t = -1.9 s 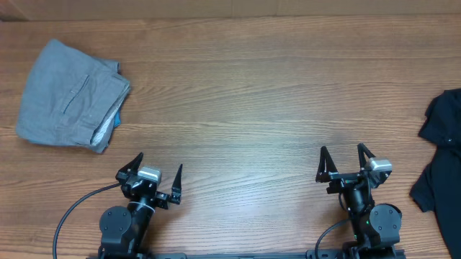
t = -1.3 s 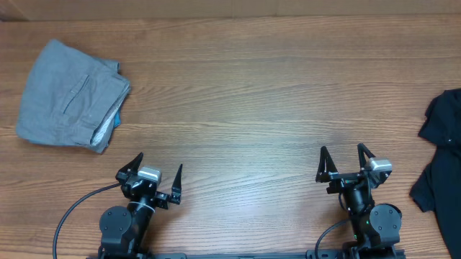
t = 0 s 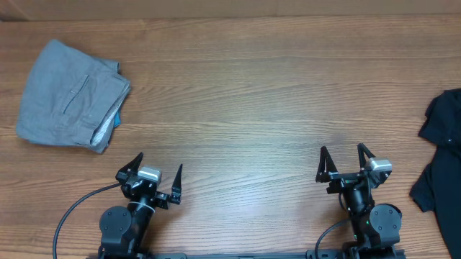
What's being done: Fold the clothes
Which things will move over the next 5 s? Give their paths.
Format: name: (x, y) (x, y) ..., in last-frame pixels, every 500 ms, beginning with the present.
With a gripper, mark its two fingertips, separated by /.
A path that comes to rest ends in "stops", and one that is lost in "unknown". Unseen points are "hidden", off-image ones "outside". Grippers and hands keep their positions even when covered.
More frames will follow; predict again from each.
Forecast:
black shirt with white logo: (448, 167) (448, 167) (448, 167) (448, 167) (448, 167) (448, 167) (448, 167) (448, 166) (433, 163) (357, 153) (320, 142)
robot's left gripper: (142, 154)/(179, 164) (146, 150)/(183, 161) (139, 141)/(180, 156) (136, 101)/(177, 108) (142, 106)/(181, 110) (142, 106)/(181, 110) (143, 105)/(182, 109) (145, 107)/(183, 110) (145, 110)/(183, 112) (138, 125)/(177, 127) (125, 120)/(167, 121)
robot's right gripper: (322, 149)/(358, 145) (318, 150)/(352, 145) (319, 150)/(354, 141) (312, 123)/(347, 127) (382, 73)/(410, 94) (433, 95)/(452, 124) (424, 115)/(438, 139) (425, 137)/(429, 142) (419, 92)/(419, 92) (286, 81)/(287, 81) (275, 77)/(296, 79)

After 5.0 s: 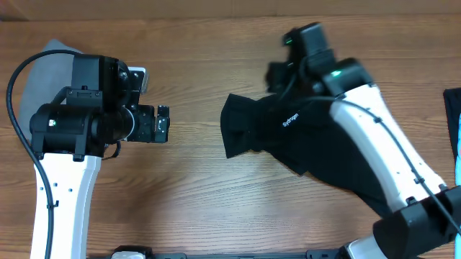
black shirt with white logo: (320, 142) (320, 142) (320, 142) (268, 140) (248, 140) stops
robot's left gripper: (125, 120)/(167, 121) (131, 118)/(172, 120) (132, 117)/(173, 119) (113, 121)/(157, 123) (131, 113)/(170, 115) (181, 122)/(203, 124) (204, 133)/(211, 134) (206, 132)/(206, 132) (185, 103)/(202, 105) (204, 128)/(214, 129) (206, 126)/(215, 128)
robot's right gripper: (275, 77)/(296, 79) (338, 77)/(356, 87) (319, 92)/(320, 92) (222, 121)/(222, 121) (234, 98)/(245, 96) (300, 90)/(313, 94) (319, 88)/(332, 93) (329, 78)/(344, 84) (332, 86)/(345, 92) stops

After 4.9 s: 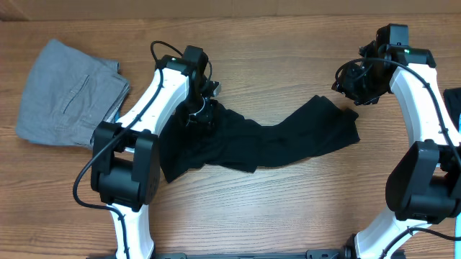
black shirt with white logo: (248, 140) (248, 140) (233, 137) (232, 138) (232, 139) (222, 141) (215, 142) (215, 142) (215, 142) (230, 121) (231, 130)
robot's left gripper: (203, 125)/(214, 127) (210, 132)/(210, 132) (196, 106)/(196, 106) (193, 112)/(193, 112) (193, 111)/(193, 111) (175, 108)/(176, 108) (175, 108)/(175, 108) (175, 108)/(175, 108) (176, 109)/(176, 109) (173, 93)/(173, 93) (171, 98)/(171, 98)
robot's right gripper: (332, 89)/(345, 95) (332, 89)/(345, 95) (332, 85)/(346, 92) (318, 86)/(332, 92) (305, 111)/(315, 115) (352, 131)/(353, 131) (309, 94)/(322, 99) (276, 109)/(291, 110) (288, 115)/(288, 115) (346, 81)/(346, 81) (362, 111)/(368, 113)

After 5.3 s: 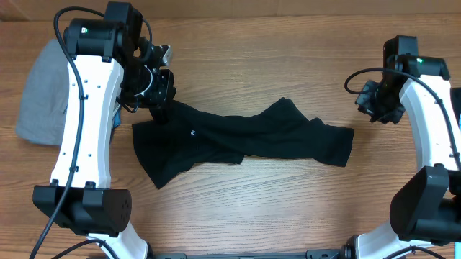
black shirt with white logo: (229, 139) (229, 139) (237, 130) (237, 135) (236, 138) (236, 138) (236, 138) (236, 138) (238, 137) (241, 133) (241, 131)
robot's left gripper: (170, 105)/(171, 105) (172, 104)/(174, 104) (173, 101)/(174, 101) (172, 100)/(175, 100) (171, 99)/(177, 99) (168, 99)/(179, 99) (169, 99)/(181, 99) (169, 97)/(182, 97) (169, 97)/(182, 97) (173, 105)/(188, 105) (195, 139)/(204, 140)
robot's right gripper: (361, 112)/(370, 116) (303, 123)/(315, 127) (320, 86)/(320, 86) (357, 129)/(373, 136) (329, 112)/(342, 118) (298, 106)/(309, 109) (298, 107)/(312, 111) (287, 108)/(297, 111) (302, 110)/(302, 110) (328, 87)/(328, 87) (329, 90)/(329, 90)

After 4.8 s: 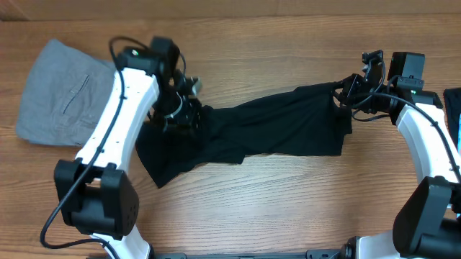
black shirt with white logo: (241, 131) (241, 131) (241, 131) (241, 131) (241, 130) (235, 135) (233, 135) (231, 134) (230, 134) (230, 119) (246, 95)
robot's left gripper: (187, 133)/(200, 133) (202, 145)/(212, 147) (195, 134)/(207, 137) (200, 146)/(202, 146) (199, 118)/(199, 119) (169, 101)/(169, 101) (162, 101)/(162, 101) (162, 101)/(162, 101) (157, 100)/(157, 100) (137, 68)/(137, 68) (124, 42)/(124, 42)
robot's right gripper: (329, 89)/(329, 89) (330, 91)/(330, 91) (331, 93)/(331, 93) (331, 93)/(331, 93) (332, 94)/(332, 94) (343, 125)/(353, 132) (326, 114)/(338, 121) (299, 135)/(306, 138) (311, 129)/(311, 129) (338, 81)/(338, 81) (379, 41)/(379, 41)

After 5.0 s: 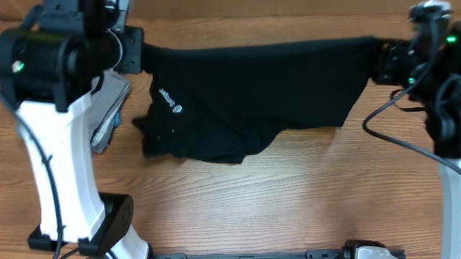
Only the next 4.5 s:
black shirt with white logo: (246, 95) (251, 91) (257, 80) (292, 28) (254, 54) (265, 70) (264, 87) (265, 90) (295, 86) (291, 123)
robot's left gripper: (124, 42)/(124, 42) (36, 56)/(37, 57) (93, 17)/(94, 17) outside (172, 55)/(172, 55) (184, 95)/(185, 95) (188, 148)/(189, 148) (197, 157)/(198, 157) (145, 77)/(146, 78) (136, 40)/(137, 40)
robot's right gripper: (379, 41)/(379, 41) outside (429, 13)/(430, 13) outside (358, 58)/(358, 58) (347, 118)/(348, 118) (357, 128)/(358, 128) (359, 125)/(359, 125) (427, 62)/(427, 62) (437, 42)/(437, 42)

